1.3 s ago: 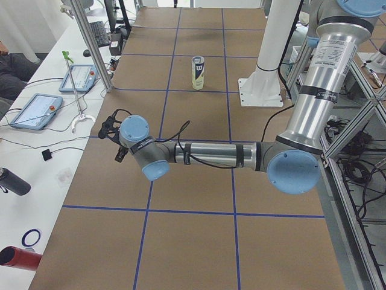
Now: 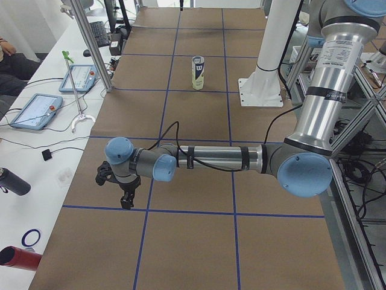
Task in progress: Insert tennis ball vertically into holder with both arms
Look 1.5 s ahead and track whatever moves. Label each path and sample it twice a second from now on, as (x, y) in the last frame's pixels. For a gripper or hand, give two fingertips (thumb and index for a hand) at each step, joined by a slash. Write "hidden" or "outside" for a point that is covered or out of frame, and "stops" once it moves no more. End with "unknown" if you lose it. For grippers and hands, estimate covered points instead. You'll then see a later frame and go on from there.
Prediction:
human hand on the left: outside outside (35, 61)/(37, 65) (43, 57)/(45, 62)
human hand on the right: (10, 53)/(14, 53) (23, 57)/(27, 58) (35, 56)/(39, 58) (44, 46)/(47, 50)
robot's left gripper: (131, 205)/(138, 185) (136, 216)/(143, 195) (152, 221)/(158, 199) (161, 220)/(167, 198)

